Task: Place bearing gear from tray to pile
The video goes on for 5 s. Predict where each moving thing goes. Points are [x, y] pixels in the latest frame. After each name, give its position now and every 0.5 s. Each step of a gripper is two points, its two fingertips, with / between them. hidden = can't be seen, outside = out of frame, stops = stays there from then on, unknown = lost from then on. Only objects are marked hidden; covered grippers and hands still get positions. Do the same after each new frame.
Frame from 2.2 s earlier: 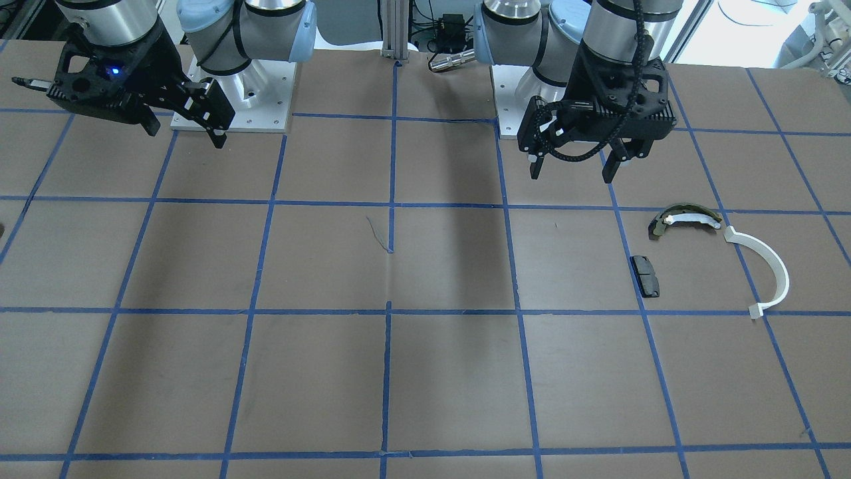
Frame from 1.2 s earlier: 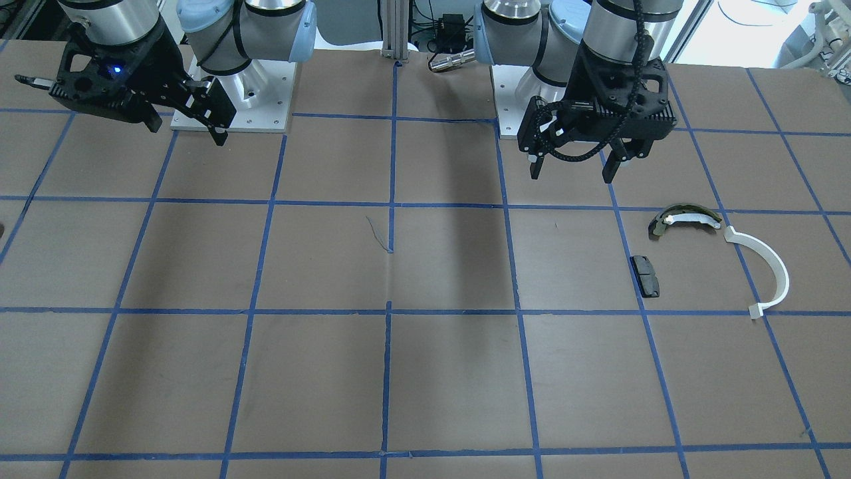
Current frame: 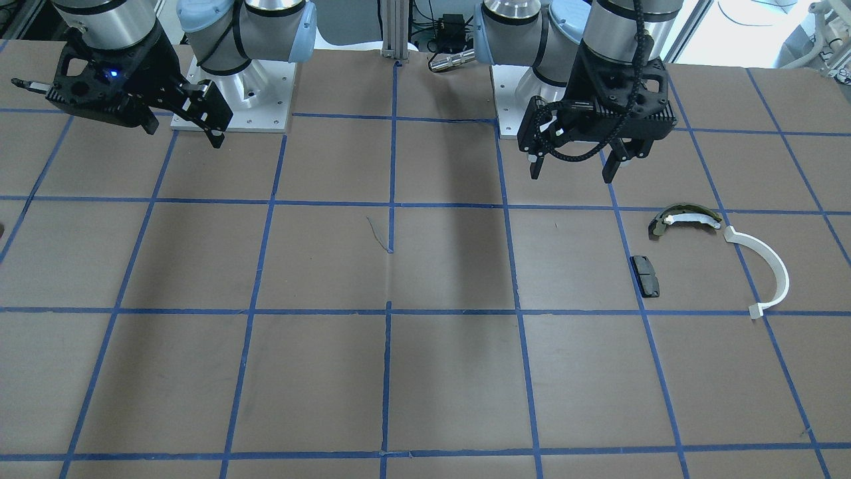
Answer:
robot's right gripper: [217, 143]/[157, 129] [168, 150]/[110, 134] [57, 152]/[1, 138] outside outside outside outside outside outside outside outside

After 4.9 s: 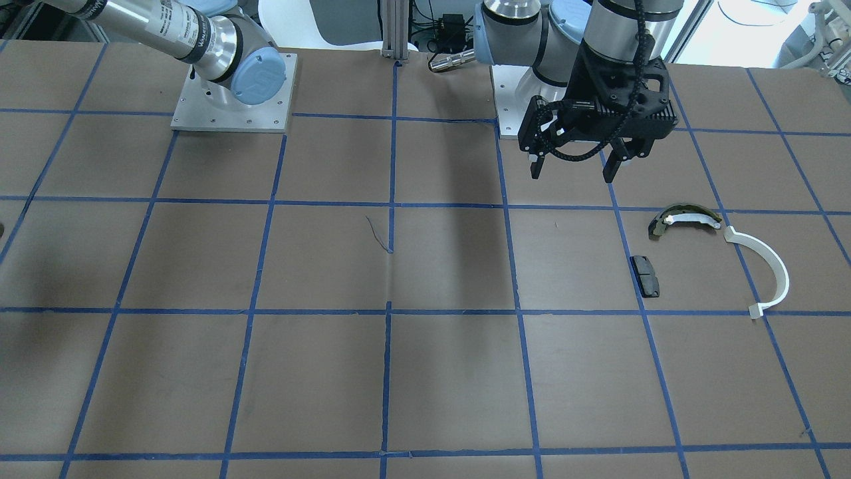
robot's left gripper: [602, 180]/[537, 176] [603, 180]/[537, 176] [602, 180]/[537, 176] [601, 180]/[536, 177] [601, 180]/[535, 176] [600, 180]/[535, 176] [600, 180]/[535, 176] [598, 182]/[533, 178] [583, 204]/[524, 200] [546, 237]/[495, 238] [477, 252]/[430, 253]
robot's right gripper: outside outside outside [51, 296]/[35, 294] [242, 300]/[227, 298] [363, 286]/[349, 284] [414, 274]/[402, 273] [427, 264]/[415, 263] [428, 278]/[388, 277] [310, 306]/[254, 308] [149, 306]/[88, 321]

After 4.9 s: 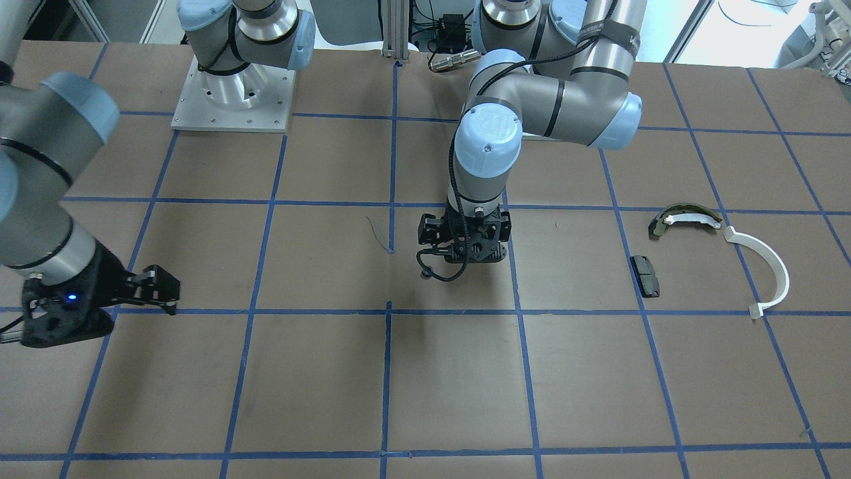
robot's left gripper: [483, 249]/[436, 250] [454, 264]/[410, 263] [450, 265]/[407, 264] [448, 270]/[404, 272] [437, 274]/[415, 276] [434, 276]/[420, 277] [478, 282]/[463, 284] [577, 287]/[562, 290] [658, 281]/[642, 282] [688, 281]/[673, 280] [696, 287]/[668, 284]
robot's right gripper: [170, 308]/[109, 320] [41, 282]/outside outside outside outside outside outside outside outside outside [68, 286]/[60, 292]

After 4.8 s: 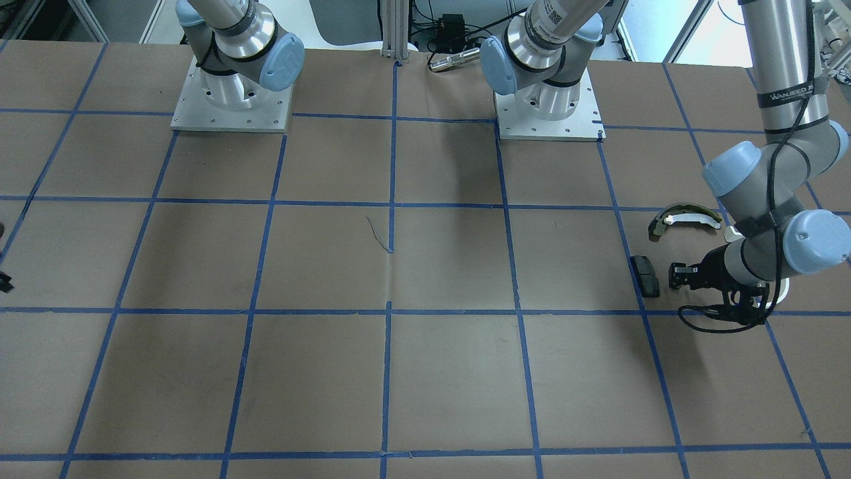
robot's left gripper: [687, 285]/[672, 283] [712, 286]/[667, 281] [717, 271]/[670, 267] [689, 252]/[641, 251] [628, 250]/[580, 254] [602, 250]/[555, 256] [534, 260]/[487, 271] [465, 277]/[419, 284] [457, 280]/[413, 284] [457, 280]/[413, 284] [446, 283]/[425, 285]
robot's right gripper: [5, 277]/outside [170, 290]/[163, 295] [311, 274]/[304, 277] [383, 262]/[377, 265] [422, 264]/[416, 267] [434, 261]/[398, 278] [361, 280]/[311, 291] [257, 262]/[204, 261] [200, 206]/[140, 197] [192, 199]/[130, 188] [200, 178]/[138, 171]

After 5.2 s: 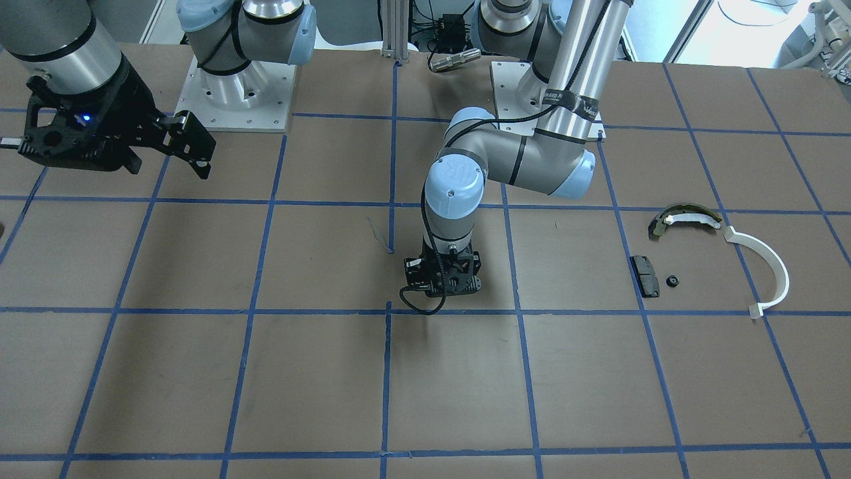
robot's left gripper: [446, 285]/[432, 287] [495, 288]/[481, 290] [610, 294]/[595, 294] [681, 290]/[666, 289] [703, 288]/[688, 286] [714, 286]/[691, 283] [735, 268]/[687, 263] [722, 229]/[667, 231] [679, 183]/[618, 189] [639, 168]/[574, 170] [628, 177]/[561, 176]
robot's right gripper: [207, 173]/[144, 168] [236, 171]/[176, 162] [233, 169]/[173, 158] [228, 169]/[167, 158] [227, 170]/[166, 159] [227, 171]/[166, 160] [227, 172]/[165, 161] [226, 171]/[165, 161] [226, 169]/[164, 158] stops

